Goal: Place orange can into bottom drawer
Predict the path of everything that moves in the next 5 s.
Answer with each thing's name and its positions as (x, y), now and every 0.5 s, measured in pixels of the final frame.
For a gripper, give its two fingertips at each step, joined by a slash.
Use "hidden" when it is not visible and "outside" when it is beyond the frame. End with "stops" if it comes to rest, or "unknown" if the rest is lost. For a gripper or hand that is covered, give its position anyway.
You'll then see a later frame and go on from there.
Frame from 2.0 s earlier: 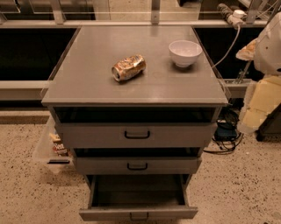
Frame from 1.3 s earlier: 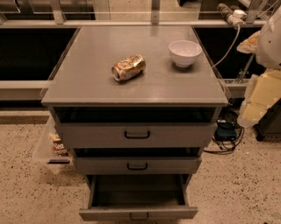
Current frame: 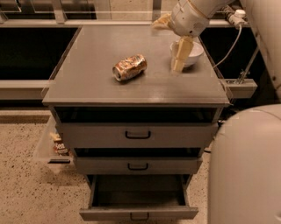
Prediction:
orange can: (129, 68) (129, 68) (129, 68) (129, 68) (129, 68) (129, 68) (129, 68) (127, 67) (126, 63) (125, 64) (123, 65)
robot gripper: (152, 26)/(175, 73) (151, 22)/(173, 70) (151, 17)/(171, 67) (148, 16)/(166, 66) (140, 21)/(157, 70) (130, 29)/(146, 75) (116, 42)/(133, 84) (115, 47)/(126, 79) (114, 53)/(119, 73) (113, 54)/(119, 73) (111, 55)/(117, 73)

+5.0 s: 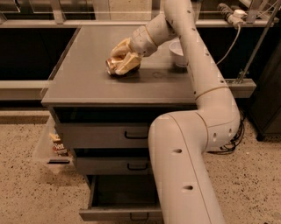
orange can: (123, 65) (134, 53) (143, 35) (152, 13) (156, 16) (153, 66) (140, 117) (139, 117) (133, 134) (123, 162) (120, 175)
robot gripper: (111, 55)/(117, 73) (122, 43)/(127, 62) (132, 26)/(134, 43) (143, 6)/(140, 20) (150, 0)/(141, 25) (150, 50)/(140, 74) (137, 101)/(128, 124) (136, 101)/(127, 124) (130, 118)/(122, 140) (123, 147)/(113, 165) (120, 160)/(111, 176)

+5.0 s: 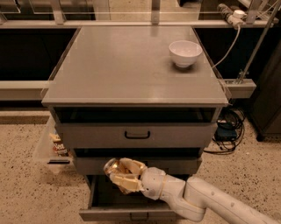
orange can: (120, 175) (123, 176) (133, 178) (142, 181) (146, 182) (145, 186) (144, 190) (147, 192) (151, 193) (153, 195) (156, 195)
robot gripper: (120, 160)/(111, 176) (124, 160)/(114, 175) (134, 163)/(123, 175) (144, 167)/(132, 176) (149, 169)/(137, 175) (147, 175)/(137, 178) (146, 180)/(136, 182) (149, 182)/(140, 183) (152, 184)/(144, 184) (155, 186)/(147, 185) (158, 187)/(150, 184)

